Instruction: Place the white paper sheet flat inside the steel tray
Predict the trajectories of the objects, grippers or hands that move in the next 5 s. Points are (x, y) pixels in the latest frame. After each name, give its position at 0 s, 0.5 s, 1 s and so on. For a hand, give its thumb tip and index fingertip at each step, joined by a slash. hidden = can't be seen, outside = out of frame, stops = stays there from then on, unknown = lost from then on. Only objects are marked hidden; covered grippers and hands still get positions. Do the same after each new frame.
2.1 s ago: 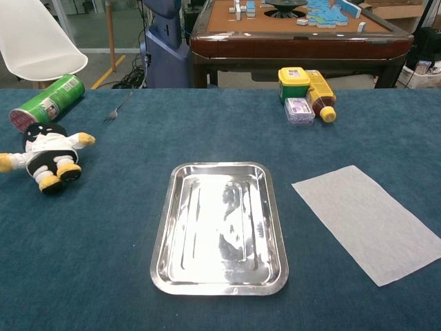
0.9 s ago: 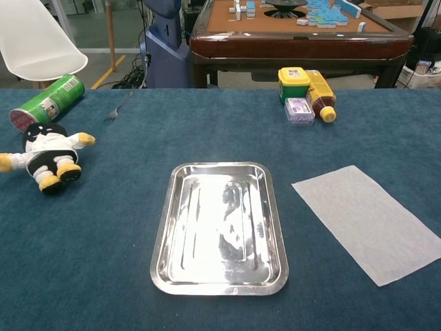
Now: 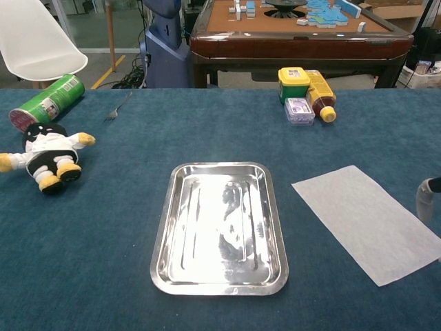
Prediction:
white paper sheet: (369, 221) (369, 221) (369, 221) (369, 221) (369, 221) (368, 220) (365, 213) (364, 207) (365, 201) (367, 190) (354, 175)
five-fingered robot hand: (440, 260)/(425, 221) (416, 277)/(400, 237) (404, 283)/(387, 245) (397, 285)/(380, 245) (393, 286)/(377, 246) (389, 283)/(373, 245) (381, 270)/(372, 246) (380, 248)/(377, 241) (382, 223)/(383, 217) (381, 183)/(383, 179) (360, 158)/(362, 153)

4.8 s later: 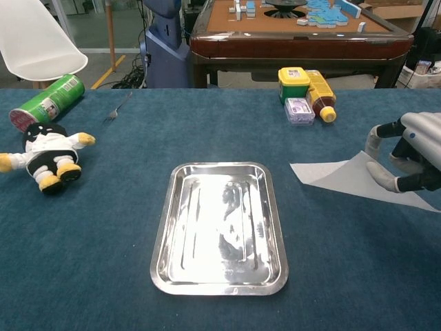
white paper sheet: (358, 179) (349, 168) (313, 154) (269, 157) (237, 164) (218, 172) (216, 176) (215, 185) (213, 188) (211, 190) (216, 202)
five-fingered robot hand: (369, 164)/(371, 159) (348, 148)/(350, 143) (304, 133)/(305, 127) (258, 134)/(260, 129) (227, 144)/(229, 139) (216, 155)/(219, 150) (214, 162)/(217, 156) (210, 169)/(213, 164) (207, 172)/(210, 167) (203, 175)/(206, 170) (197, 211)/(198, 163)

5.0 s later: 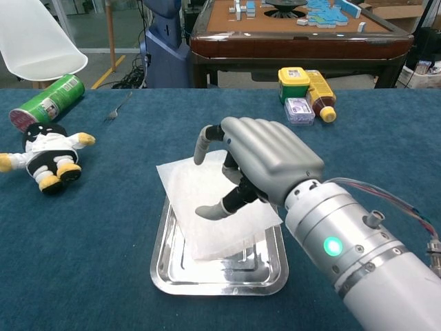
five-fingered robot hand: (197, 211)/(198, 163) (218, 205)/(213, 159) (244, 153)/(231, 156) (257, 144)/(246, 160) (255, 153)/(247, 167) (246, 167)/(240, 179) (247, 172)/(241, 185) (251, 175)/(247, 188) (251, 178)/(246, 192) (248, 180)/(245, 195) (247, 183)/(244, 198)

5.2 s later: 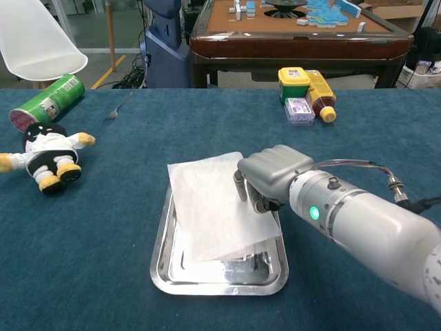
white paper sheet: (220, 206) (219, 207) (219, 210) (217, 212) (215, 216) (212, 219) stops
five-fingered robot hand: (247, 184)/(244, 200) (245, 189)/(242, 205) (243, 192)/(240, 209) (240, 196)/(236, 213) (237, 202)/(234, 220) (235, 206)/(230, 224) (234, 204)/(229, 221) (238, 188)/(234, 205) (246, 171)/(242, 186) (248, 166)/(245, 179) (247, 165)/(245, 179)

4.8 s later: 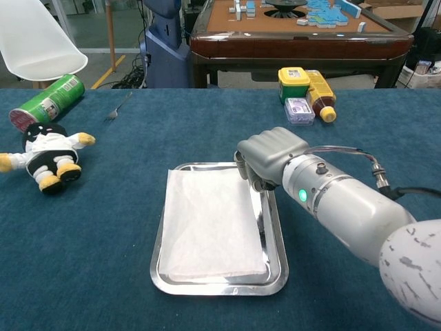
five-fingered robot hand: (247, 165)/(245, 178) (247, 166)/(245, 180) (252, 170)/(250, 183) (257, 170)/(254, 183) (259, 169)/(256, 182) (250, 163)/(247, 177) (235, 169)/(232, 182) (235, 171)/(233, 185) (240, 172)/(238, 185) (244, 174)/(242, 187) (244, 176)/(242, 189)

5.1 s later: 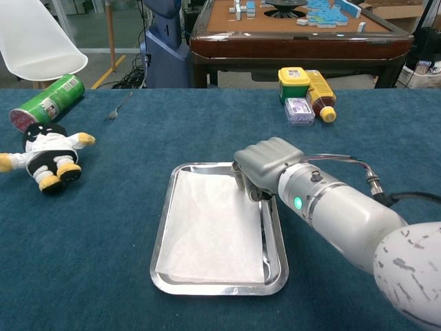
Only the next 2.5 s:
five-fingered robot hand: (244, 176)/(242, 189) (243, 161)/(240, 171) (259, 156)/(253, 149) (322, 161)/(308, 129) outside outside

